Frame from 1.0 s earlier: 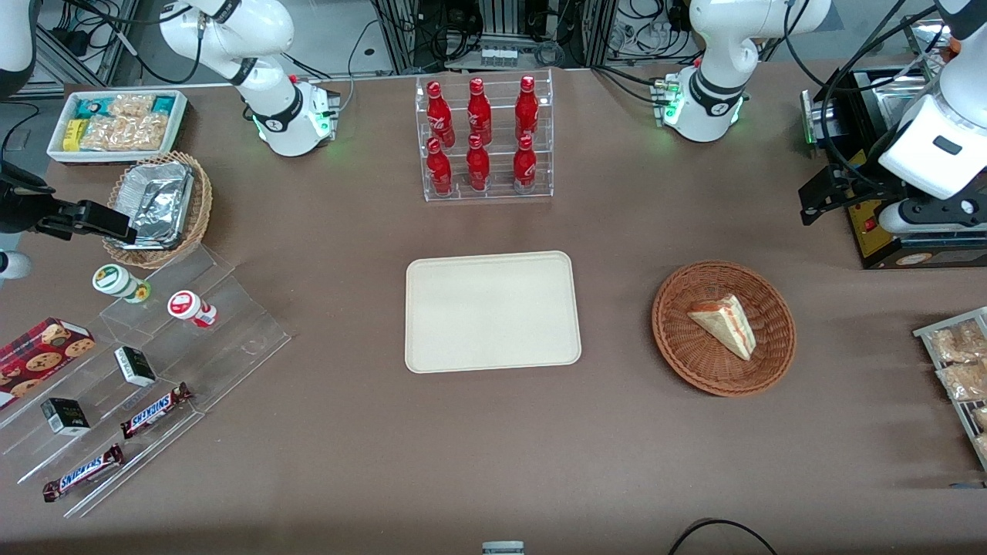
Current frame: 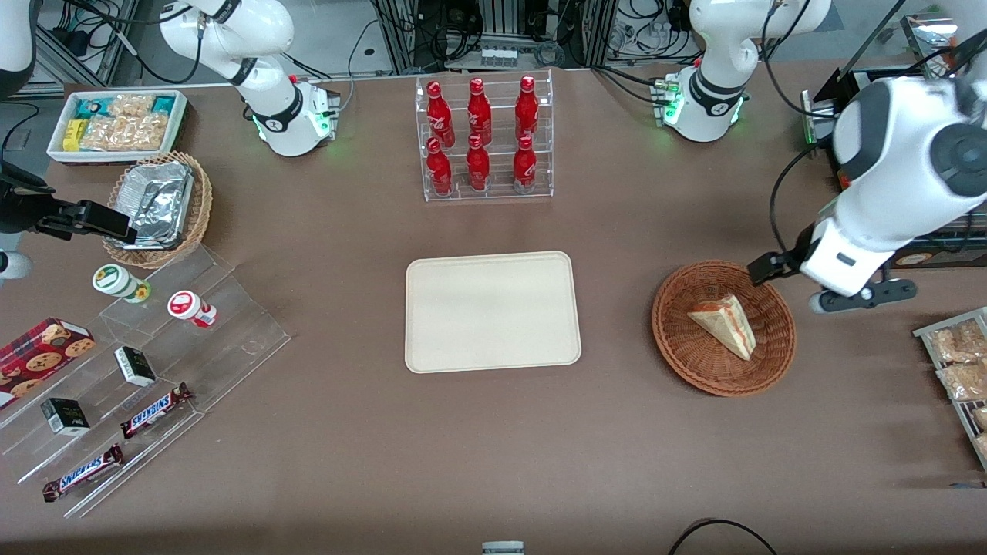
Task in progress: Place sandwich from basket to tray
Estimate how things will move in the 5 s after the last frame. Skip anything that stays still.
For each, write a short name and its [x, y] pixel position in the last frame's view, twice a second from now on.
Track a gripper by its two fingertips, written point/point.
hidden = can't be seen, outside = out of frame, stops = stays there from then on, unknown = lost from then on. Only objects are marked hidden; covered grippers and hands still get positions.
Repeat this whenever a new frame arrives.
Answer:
triangular sandwich: [726, 324] [726, 324] [726, 324] [726, 327] [720, 324] [701, 312] [643, 308] [560, 310] [499, 312] [490, 314] [489, 313]
right gripper: [802, 296]/[824, 304] [755, 308]/[777, 316] [741, 316]/[764, 323] [734, 321]/[758, 328] [722, 321]/[746, 326] [701, 314]/[724, 310] [638, 313]/[662, 307] [551, 317]/[575, 313] [486, 320]/[511, 318] stops

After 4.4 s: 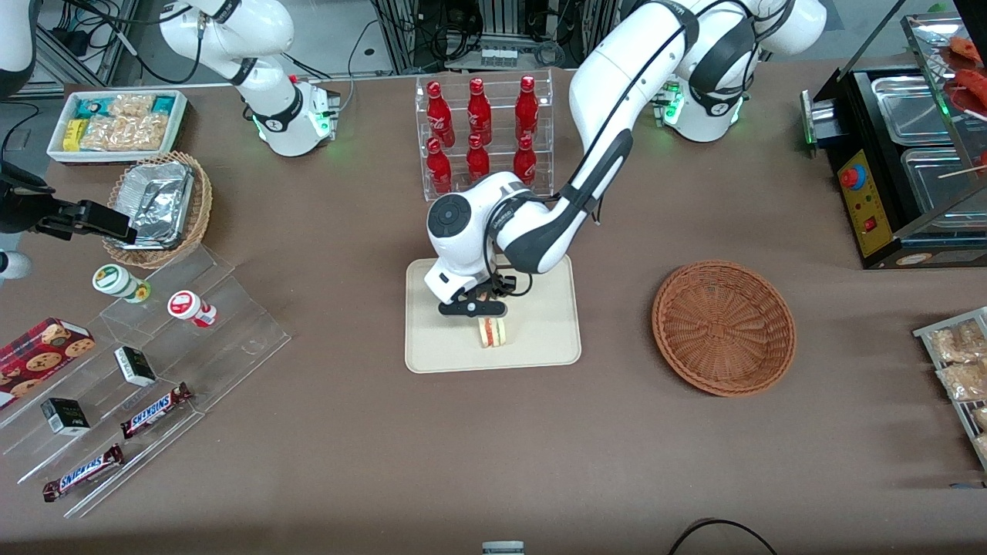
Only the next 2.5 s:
right gripper: [478, 321]/[503, 319] [479, 318]/[505, 316] [479, 315]/[506, 312] [543, 301]/[570, 299] [709, 268]/[734, 271] [817, 247]/[841, 253]

